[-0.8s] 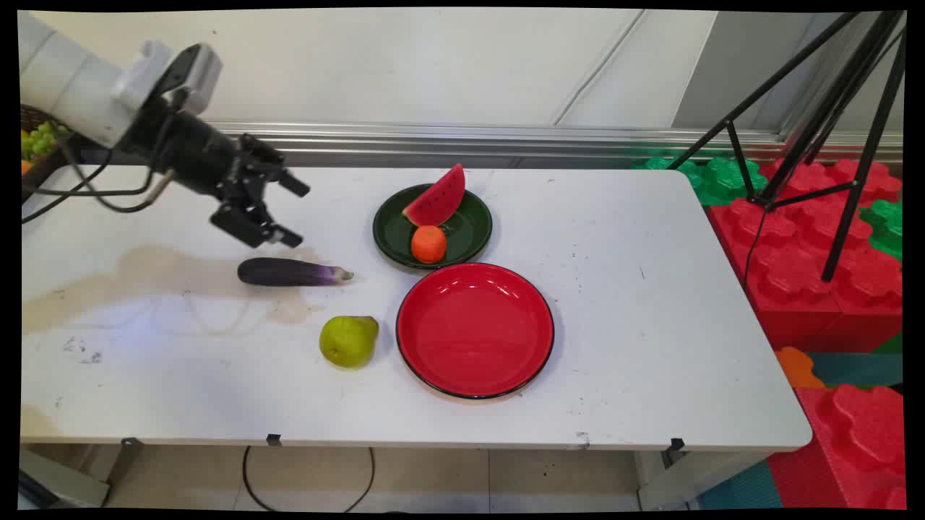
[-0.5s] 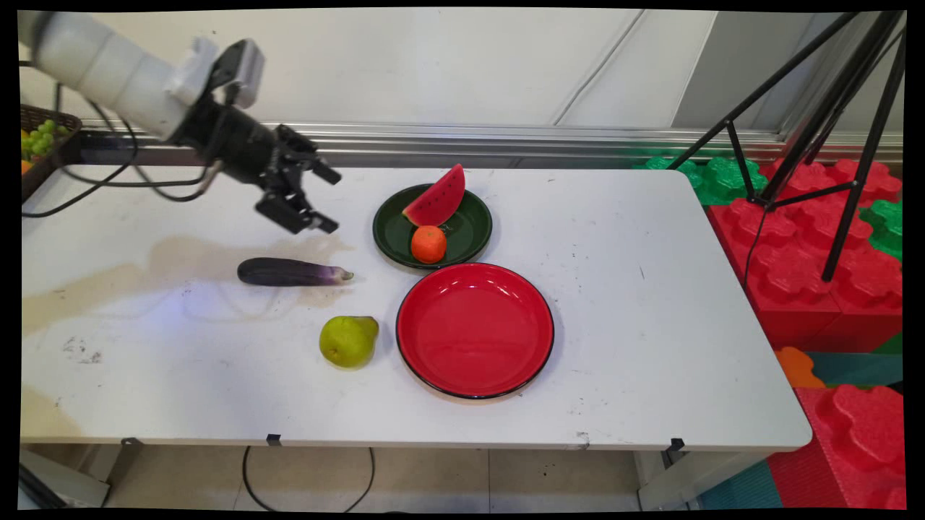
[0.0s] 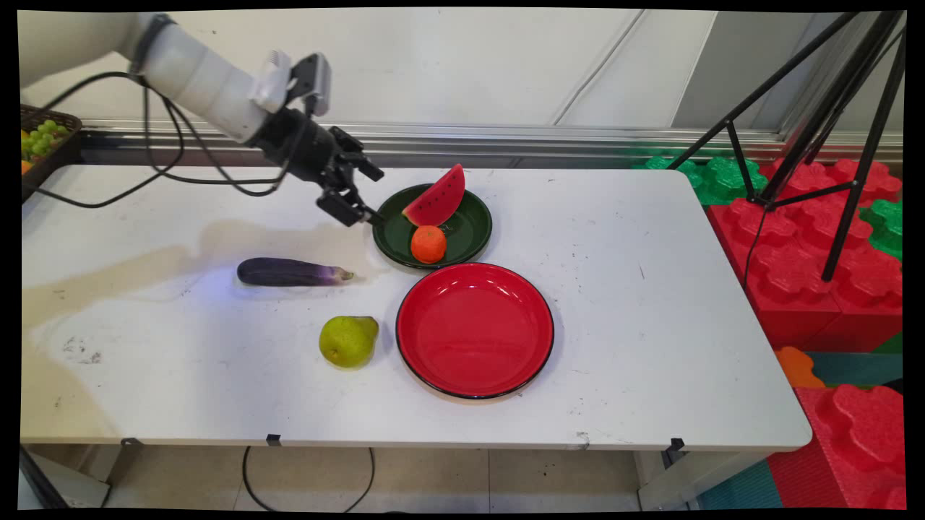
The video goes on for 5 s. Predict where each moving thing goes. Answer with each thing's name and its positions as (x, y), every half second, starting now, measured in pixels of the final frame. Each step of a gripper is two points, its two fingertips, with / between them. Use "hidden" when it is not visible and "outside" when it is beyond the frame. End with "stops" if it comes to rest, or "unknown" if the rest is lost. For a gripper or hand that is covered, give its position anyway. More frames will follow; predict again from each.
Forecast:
orange tangerine: (429, 244) (429, 244) (429, 244) (429, 244) (430, 243) (432, 239) (430, 229) (406, 224) (377, 229) (333, 260) (301, 283)
black robot gripper: (379, 222)/(382, 176) (393, 231)/(399, 189) (409, 241)/(413, 200) (419, 250)/(421, 209) (424, 250)/(427, 216) (430, 245)/(432, 220) (427, 235)/(431, 210) (404, 231)/(407, 207) (374, 236)/(379, 212) (328, 268)/(336, 241) (295, 290)/(305, 263)

